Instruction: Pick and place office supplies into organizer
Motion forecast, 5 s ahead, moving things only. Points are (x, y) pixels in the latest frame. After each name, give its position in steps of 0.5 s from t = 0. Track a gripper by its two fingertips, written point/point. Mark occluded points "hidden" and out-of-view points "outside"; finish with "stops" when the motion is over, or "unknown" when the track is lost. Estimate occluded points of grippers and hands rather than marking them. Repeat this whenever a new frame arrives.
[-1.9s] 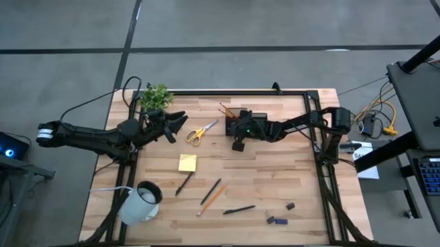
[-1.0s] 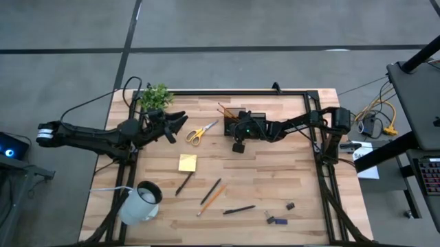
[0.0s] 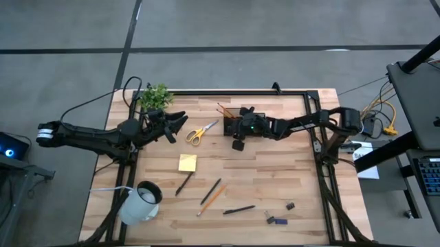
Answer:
robot's right gripper: (226, 130)/(227, 126) (229, 130)/(231, 126) (235, 142)/(236, 138) (241, 159)/(242, 154) (253, 176)/(254, 172) (263, 191)/(264, 186) (276, 204)/(276, 200) (287, 206)/(287, 201) (290, 210)/(289, 205) stops

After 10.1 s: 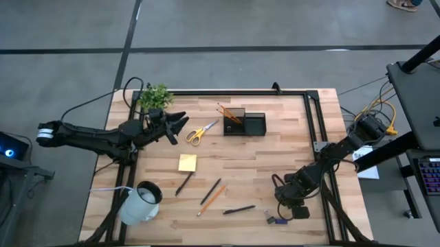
black binder clip: hidden hidden hidden (272, 200) (262, 190) (251, 177) (244, 162) (243, 149) (244, 138) (244, 129) (240, 127)
robot's right gripper: (292, 204)/(292, 204) (291, 204)/(291, 204) (288, 204)/(288, 204) (278, 201)/(278, 201) (264, 190)/(264, 190) (251, 175)/(251, 175) (245, 161)/(245, 161) (244, 148)/(244, 148) (244, 137)/(244, 137) (242, 128)/(243, 128) (238, 129)/(238, 129)

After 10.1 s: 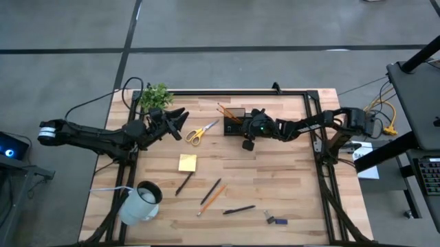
robot's right gripper: (237, 130)/(238, 126) (237, 122)/(239, 117) (240, 131)/(242, 126) (243, 151)/(244, 146) (246, 168)/(246, 163) (254, 190)/(254, 186) (264, 205)/(264, 203) (270, 216)/(272, 214) (265, 215)/(267, 210) (261, 216)/(267, 209) (263, 219)/(269, 213)

